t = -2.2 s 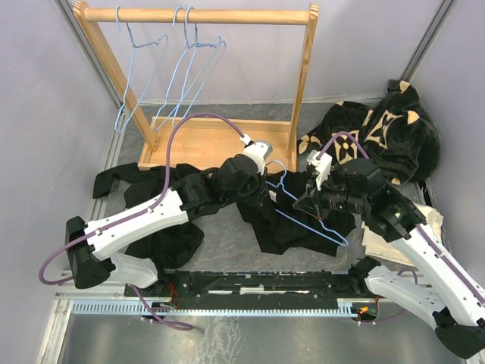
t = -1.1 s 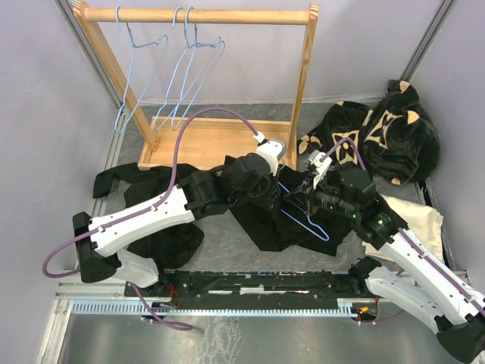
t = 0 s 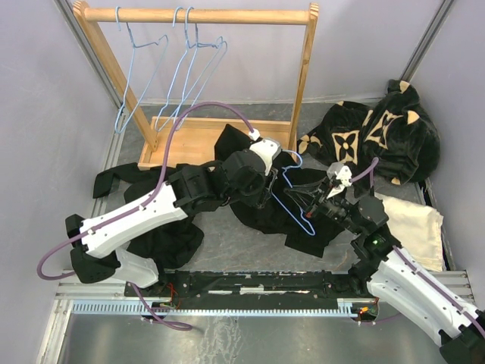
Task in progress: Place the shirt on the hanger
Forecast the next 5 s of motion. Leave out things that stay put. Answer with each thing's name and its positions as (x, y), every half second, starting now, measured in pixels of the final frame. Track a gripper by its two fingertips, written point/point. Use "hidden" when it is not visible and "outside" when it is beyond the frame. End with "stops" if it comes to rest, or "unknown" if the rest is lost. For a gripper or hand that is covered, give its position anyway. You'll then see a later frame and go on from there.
black shirt: (279, 194) (279, 190) (275, 202) (272, 208) (270, 210) (269, 213) (268, 215) (265, 217) (262, 219) (259, 221) (257, 222)
light blue wire hanger: (277, 184) (283, 182) (281, 203) (276, 217) (275, 222) (277, 227) (278, 230) (276, 230) (273, 231) (265, 226) (255, 214)
robot's left gripper: (258, 187)/(270, 194) (229, 174)/(250, 192) (225, 162)/(240, 191) (236, 178)/(247, 208) (239, 191)/(245, 220) (245, 198)/(247, 227) (259, 216)/(258, 226) (259, 228)/(259, 228) (258, 228)/(258, 228) (245, 228)/(245, 228) (236, 215)/(236, 215)
robot's right gripper: (286, 187)/(286, 187) (295, 191)/(295, 191) (291, 212)/(291, 212) (287, 223)/(287, 223) (286, 231)/(286, 231) (289, 236)/(289, 236) (290, 236)/(290, 236) (291, 236)/(291, 236) (290, 234)/(290, 234) (293, 224)/(299, 207) (309, 202)/(330, 197)

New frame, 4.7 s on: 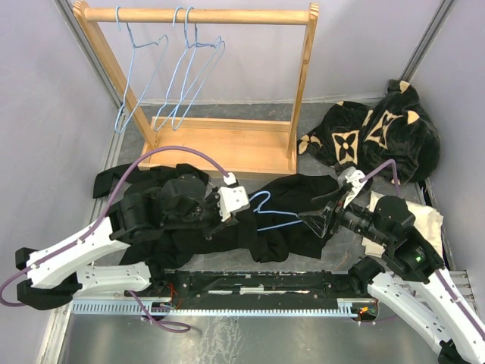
light blue wire hanger: (256, 219) (254, 210) (250, 216) (254, 230) (255, 235) (256, 235) (256, 236) (256, 235) (253, 229) (250, 225) (250, 223)
robot's left gripper: (238, 221)/(238, 221) (235, 213)/(235, 213) (233, 219)/(233, 219) (235, 235)/(235, 235) (236, 238)/(236, 238) (238, 239)/(238, 239) (238, 239)/(238, 239) (237, 239)/(237, 239) (234, 232)/(234, 232) (229, 226)/(229, 226) (229, 223)/(229, 223)
robot's right gripper: (299, 214)/(311, 200) (308, 203)/(332, 202) (311, 204)/(335, 202) (296, 220)/(315, 214) (284, 234)/(297, 228) (274, 239)/(283, 235) (271, 242)/(274, 241) (287, 221)/(287, 221) (300, 219)/(300, 219) (309, 214)/(309, 214) (318, 210)/(318, 210)

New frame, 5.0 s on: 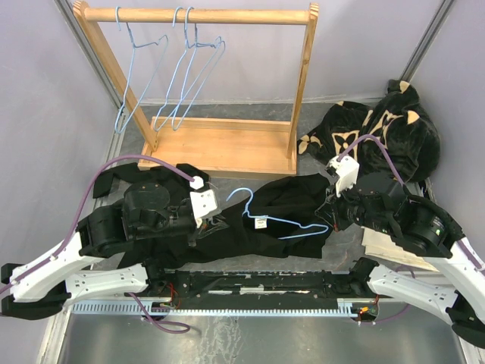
black shirt: (252, 225) (249, 225) (246, 227) (245, 229) (246, 230) (247, 231) (248, 231) stops
light blue wire hanger: (250, 223) (243, 220) (236, 220) (236, 223) (240, 227) (244, 229) (247, 229) (250, 230) (250, 231) (249, 231) (251, 235)
robot's left gripper: (229, 223)/(229, 223) (223, 218)/(223, 218) (216, 218)/(216, 218) (220, 224)/(220, 224) (225, 227)/(225, 227) (230, 229)/(230, 229) (232, 229)/(232, 229) (233, 229)/(233, 229) (233, 229)/(233, 229) (233, 229)/(233, 229) (240, 232)/(240, 234)
robot's right gripper: (319, 210)/(319, 210) (313, 209)/(313, 209) (309, 210)/(311, 209) (327, 214)/(343, 197) (311, 236)/(319, 213) (282, 242)/(283, 217) (277, 243)/(278, 219) (273, 238)/(273, 221) (273, 231)/(273, 228) stops

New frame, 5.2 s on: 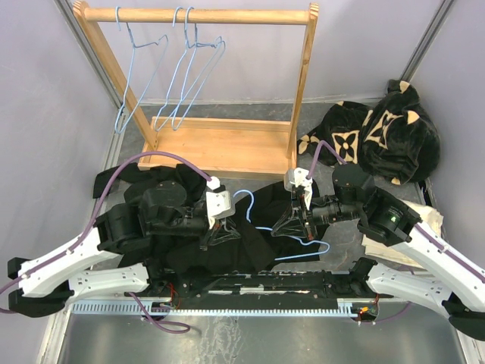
light blue wire hanger: (252, 236) (252, 233) (246, 223) (240, 214) (236, 208) stops
robot's left gripper: (243, 233)/(243, 235) (244, 233)/(244, 233) (234, 220)/(234, 220) (230, 213)/(230, 213) stops
robot's right gripper: (272, 230)/(272, 230) (275, 227)/(276, 223) (311, 205)/(324, 196) (321, 207)/(341, 206) (303, 214)/(321, 216) (277, 212)/(289, 216) (270, 213)/(278, 216) (272, 218)/(272, 218) (286, 205)/(286, 205) (272, 213)/(281, 215) (269, 217)/(278, 223)

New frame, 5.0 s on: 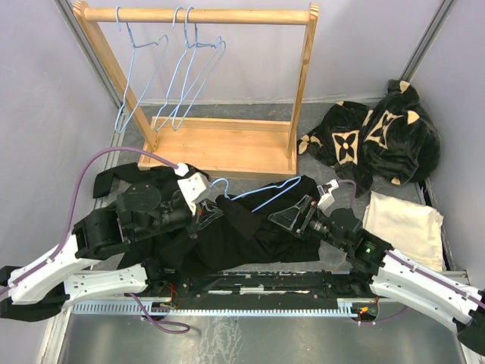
black shirt: (244, 231) (245, 229) (245, 226) (244, 226) (246, 227) (247, 225) (252, 222) (256, 214) (267, 179) (256, 208) (253, 222)
light blue wire hanger: (233, 208) (239, 202) (238, 195) (234, 198) (233, 208) (237, 207) (246, 204) (253, 184) (257, 147) (248, 183) (249, 199)
robot's left gripper: (228, 210)/(228, 210) (233, 205)/(233, 205) (231, 195)/(231, 195) (226, 199)/(226, 199) (223, 210)/(223, 210) (229, 210)/(229, 210) (237, 208)/(237, 208) (242, 187)/(242, 187) (249, 133)/(249, 133) (237, 187)/(237, 187) (238, 201)/(238, 201)
robot's right gripper: (269, 217)/(278, 223) (270, 216)/(276, 226) (271, 212)/(273, 218) (280, 201)/(280, 201) (308, 180)/(308, 180) (319, 172)/(319, 172) (335, 162)/(335, 162) (309, 168)/(309, 168) (300, 138)/(300, 138) (281, 203)/(290, 193) (287, 186)/(301, 170)

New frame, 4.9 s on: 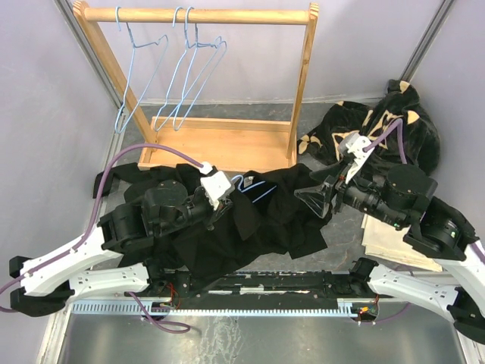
black shirt: (252, 221) (254, 223) (254, 222) (254, 223) (257, 227) (266, 226) (287, 215) (297, 208) (297, 203) (296, 199) (301, 189)
light blue wire hanger: (249, 199) (254, 197) (256, 195) (257, 195) (267, 197) (289, 189) (315, 175) (323, 163) (322, 158) (326, 156) (341, 142)
robot's left gripper: (236, 201)/(236, 201) (243, 198)/(243, 198) (245, 199)/(245, 199) (247, 200)/(247, 200) (237, 196)/(244, 206) (211, 187)/(228, 209) (203, 190)/(222, 210) (215, 193)/(232, 214) (227, 194)/(242, 207) (205, 190)/(205, 190) (190, 180)/(190, 180)
robot's right gripper: (294, 190)/(308, 174) (254, 188)/(265, 175) (243, 175)/(252, 168) (239, 174)/(240, 174) (252, 171)/(252, 171) (278, 159)/(278, 159) (309, 140)/(309, 140) (321, 126)/(321, 126) (320, 122)/(320, 122) (328, 122)/(328, 122) (337, 119)/(337, 119)

